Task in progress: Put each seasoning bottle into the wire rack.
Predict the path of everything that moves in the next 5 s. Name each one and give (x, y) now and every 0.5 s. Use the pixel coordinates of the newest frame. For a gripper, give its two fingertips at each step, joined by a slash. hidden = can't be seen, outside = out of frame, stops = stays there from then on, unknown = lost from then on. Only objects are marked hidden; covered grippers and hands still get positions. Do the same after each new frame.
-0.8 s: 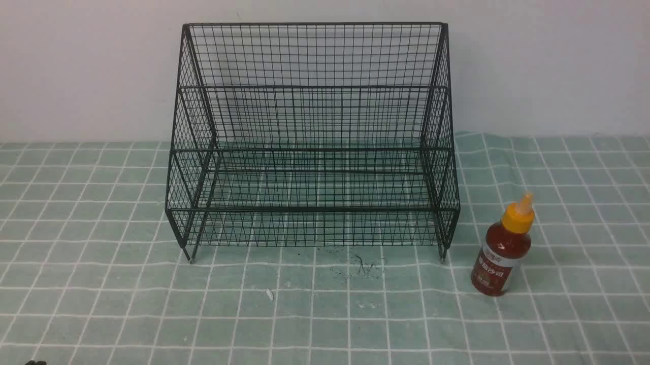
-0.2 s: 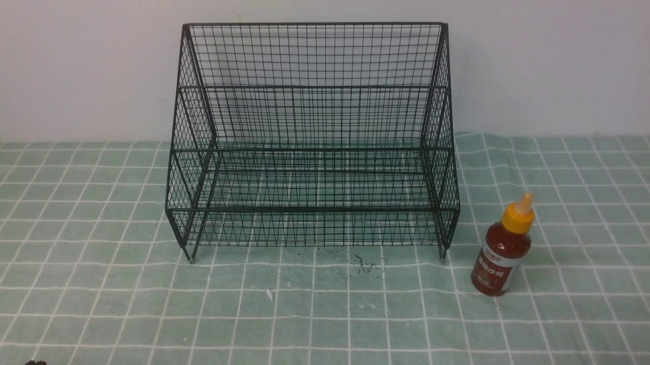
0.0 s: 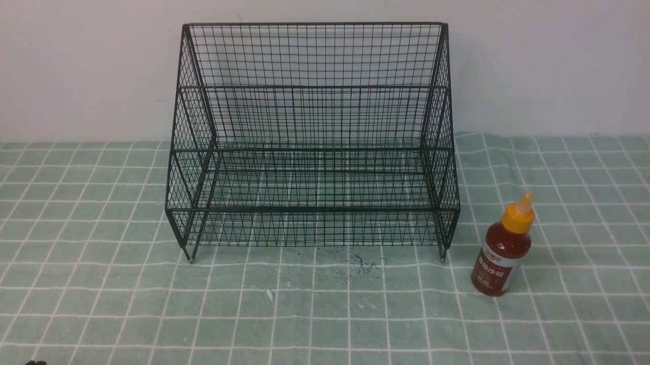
red sauce bottle with yellow cap: (503, 250) (503, 250) (503, 250) (503, 250) (503, 250) (479, 228) (450, 200) (420, 172) (414, 177) (413, 189) (413, 189)
robot's right gripper: outside outside outside (638, 135)/outside (516, 193)/(568, 182) (500, 226)/(521, 221) (504, 125)/(528, 114) (411, 121)/(432, 113) (399, 154)/(428, 142) outside outside

